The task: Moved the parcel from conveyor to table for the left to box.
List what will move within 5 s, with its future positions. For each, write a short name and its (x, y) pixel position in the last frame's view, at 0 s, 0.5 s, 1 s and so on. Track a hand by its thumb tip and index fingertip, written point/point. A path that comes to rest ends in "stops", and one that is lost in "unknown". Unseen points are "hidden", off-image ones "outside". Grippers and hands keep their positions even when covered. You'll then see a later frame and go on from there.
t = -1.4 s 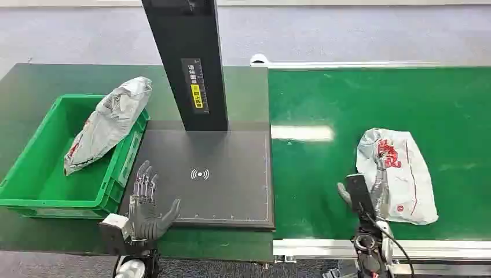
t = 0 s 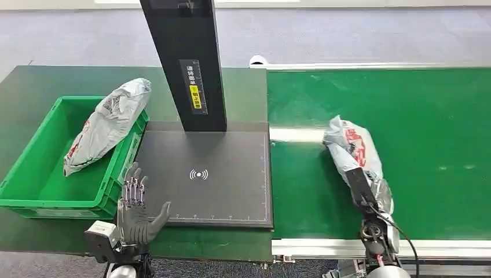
white parcel bag with red print: (359, 163) (292, 160) (226, 157) (190, 165) (198, 183) (198, 183) (197, 184) (197, 185) (196, 186) (184, 183) (127, 165)
left robot hand: (168, 203)/(146, 177) (159, 195)/(128, 169) (150, 187)/(111, 161) (156, 187)/(115, 156) (180, 196)/(147, 158) (184, 202)/(156, 160) (189, 207)/(165, 162) (186, 203)/(168, 166) (177, 193)/(167, 173) (159, 180)/(154, 173) (102, 158)/(93, 152)
right robot hand: (348, 167)/(366, 163) (293, 171)/(307, 153) (238, 175)/(247, 143) (208, 177)/(219, 133) (225, 177)/(242, 123) (272, 184)/(286, 122) (319, 191)/(329, 120) (339, 194)/(348, 122) (340, 195)/(350, 124) (342, 197)/(353, 127) (347, 200)/(357, 131)

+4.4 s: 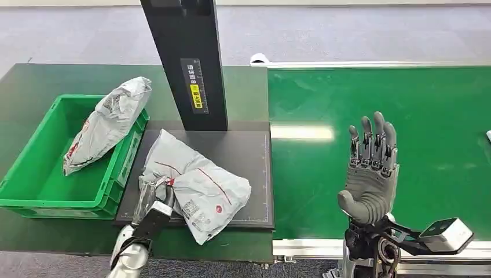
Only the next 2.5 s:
white parcel bag with red print: (195, 187) (138, 168) (82, 150) (49, 139) (58, 135) (59, 132)
white parcel bag with red print: (489, 136) (487, 139) (485, 143) (482, 147) (480, 151) (478, 155)
left robot hand: (170, 184)/(166, 177) (114, 162)/(105, 156) (57, 140)/(44, 134) (26, 125)/(9, 121) (70, 118)/(54, 111) (96, 117)/(66, 102)
right robot hand: (341, 196)/(352, 127) (346, 199)/(356, 131) (350, 203)/(360, 134) (353, 205)/(362, 137) (352, 200)/(363, 137) (350, 197)/(361, 137)

